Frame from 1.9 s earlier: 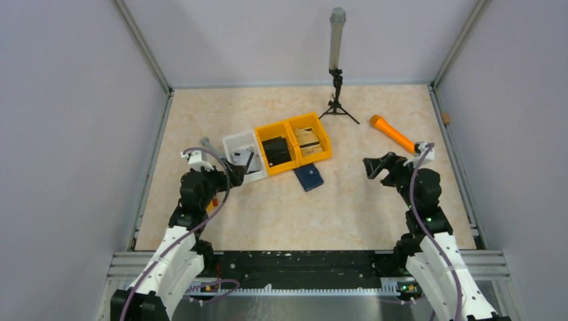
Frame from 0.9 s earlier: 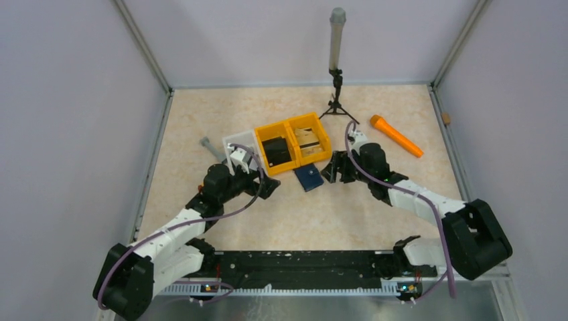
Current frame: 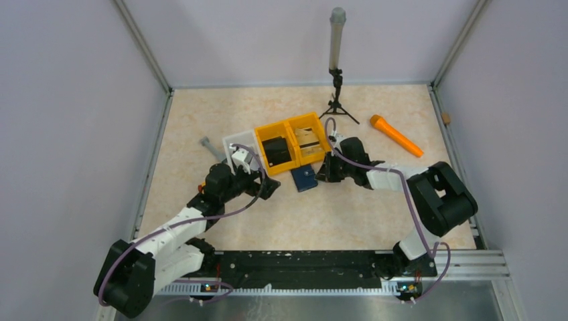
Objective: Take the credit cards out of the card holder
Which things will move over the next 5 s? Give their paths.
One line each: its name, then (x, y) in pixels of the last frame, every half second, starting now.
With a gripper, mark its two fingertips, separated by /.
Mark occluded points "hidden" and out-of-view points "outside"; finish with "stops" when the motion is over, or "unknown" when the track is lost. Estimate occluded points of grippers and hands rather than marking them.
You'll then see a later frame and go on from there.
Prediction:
robot's left gripper: (262, 175)/(279, 183) (268, 178)/(284, 181) (278, 197)/(292, 195) (289, 192)/(299, 189) (294, 190)/(302, 187) (297, 190)/(298, 190) (294, 189)/(294, 189) (293, 188)/(293, 188) stops
robot's right gripper: (315, 178)/(315, 178) (311, 173)/(311, 173) (309, 181)/(322, 180) (306, 183)/(315, 183) (307, 187)/(310, 187) (307, 188)/(309, 189) (305, 180)/(315, 177) (298, 179)/(310, 175) (294, 180)/(307, 175) (298, 176)/(302, 175) (313, 177)/(320, 175)

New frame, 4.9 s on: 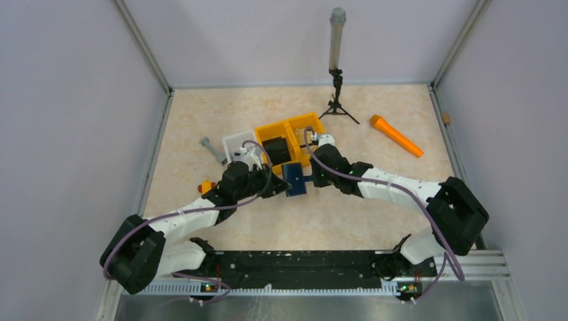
dark blue card holder: (295, 179) (296, 175) (300, 170) (304, 166) (305, 165) (311, 172) (317, 183) (318, 189) (318, 180) (319, 161) (320, 154)
robot's left gripper: (290, 185)/(290, 185) (291, 183)/(291, 183) (296, 176)/(296, 176) (298, 172)/(298, 172) (299, 171)/(299, 171) (299, 175)/(300, 174) (297, 182)/(301, 181) (292, 188)/(299, 186) (291, 190)/(299, 188) (296, 183)/(300, 181) (303, 181)/(303, 177)
robot's right gripper: (313, 177)/(316, 176) (317, 176)/(335, 174) (315, 164)/(327, 163) (325, 161)/(332, 162) (325, 157)/(326, 157) (327, 158)/(327, 158) (327, 165)/(327, 165) (327, 174)/(327, 174) (327, 161)/(327, 161) (333, 138)/(333, 138) (331, 132)/(331, 132)

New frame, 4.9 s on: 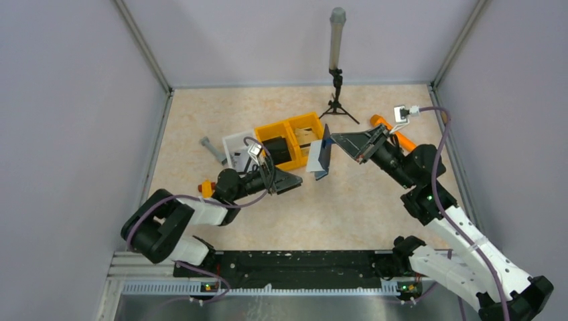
dark blue card holder: (320, 154) (317, 154) (314, 154) (314, 154) (315, 155) (319, 157) (323, 160) (317, 166) (309, 173) (302, 182) (304, 182)
robot's left gripper: (301, 182)/(302, 179) (307, 180)/(305, 175) (309, 176)/(307, 172) (315, 169)/(311, 164) (322, 163)/(316, 159) (318, 158)/(315, 156) (318, 160)/(316, 159) (313, 163)/(313, 163) (303, 173)/(305, 173) (298, 182)/(300, 182) (296, 184)/(298, 183)
robot's right gripper: (333, 134)/(333, 134) (328, 130)/(328, 130) (328, 130)/(328, 130) (328, 131)/(328, 131) (329, 133)/(329, 133) (333, 136)/(333, 136) (328, 140)/(328, 140) (329, 143)/(329, 143) (313, 173)/(326, 170) (301, 190)/(318, 183) (306, 186)/(322, 180)

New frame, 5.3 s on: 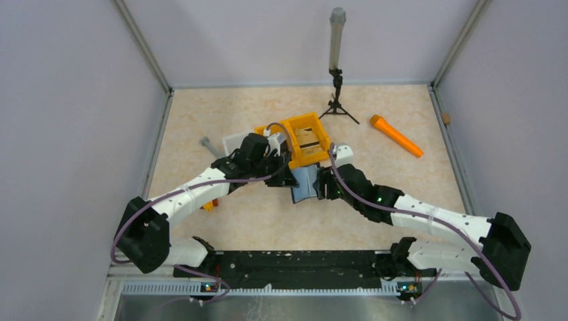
dark blue card holder: (306, 183) (309, 181) (309, 186) (308, 192) (307, 201) stops
robot's left gripper: (297, 185)/(298, 185) (296, 185)/(298, 185) (297, 189)/(298, 189) (295, 193)/(295, 193) (294, 203)/(294, 203) (296, 201)/(296, 201) (297, 201)/(297, 201) (296, 201)/(296, 201) (291, 203)/(291, 203) stops
robot's right gripper: (315, 183)/(329, 179) (320, 181)/(320, 181) (315, 187)/(315, 187) (310, 191)/(318, 190) (306, 199)/(320, 195) (304, 204)/(319, 201) (299, 208)/(313, 204) (300, 207)/(313, 204) (309, 207)/(323, 204) (312, 205)/(331, 201) (313, 200)/(322, 198)

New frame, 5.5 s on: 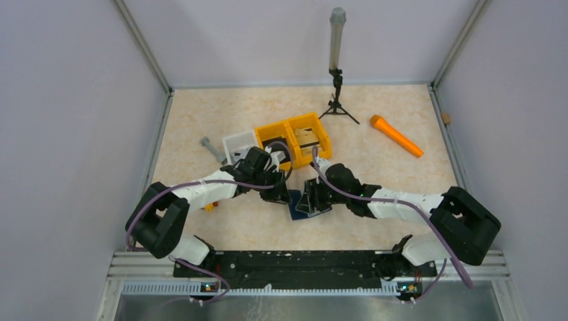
dark blue card holder: (309, 203) (309, 203) (307, 203) (305, 203) (305, 202) (305, 200) (301, 179) (303, 168) (307, 172) (309, 175) (310, 177)
robot's left gripper: (288, 202)/(291, 202) (281, 205)/(292, 203) (285, 203)/(297, 200) (287, 205)/(299, 201) (292, 204)/(292, 204) (295, 201)/(295, 201) (292, 182)/(292, 182) (294, 171)/(294, 171) (296, 173)/(296, 173) (295, 179)/(295, 179) (277, 170)/(285, 169)
robot's right gripper: (296, 207)/(304, 204) (287, 210)/(296, 205) (286, 212)/(295, 208) (283, 211)/(294, 206) (284, 210)/(295, 206) (309, 191)/(324, 189) (319, 185)/(329, 188) (320, 174)/(326, 181) (320, 171)/(324, 178) (319, 172)/(319, 173) (319, 177)/(319, 177)

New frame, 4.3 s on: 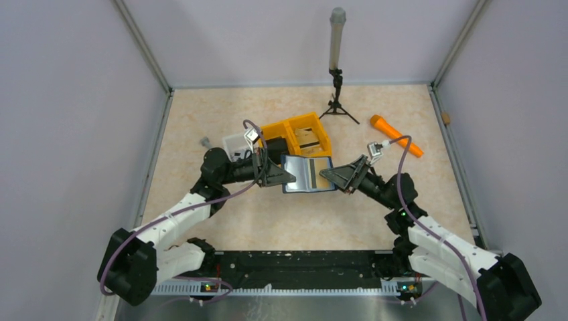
dark blue card holder: (309, 174) (309, 177) (313, 173) (312, 172) (306, 174) (299, 179) stops
robot's left gripper: (296, 178)/(296, 178) (294, 179)/(294, 178) (271, 177)/(280, 177) (303, 178)/(309, 179) (304, 175)/(306, 175) (298, 177)/(299, 177) (296, 177)/(297, 177) (296, 174)/(296, 174) (294, 177)/(294, 177) stops
robot's right gripper: (321, 171)/(321, 173) (319, 174)/(318, 174) (321, 171)/(322, 172) (320, 171)/(322, 170) (313, 174)/(315, 174) (307, 178)/(308, 178) (304, 176)/(304, 176) (305, 173)/(307, 173) stops

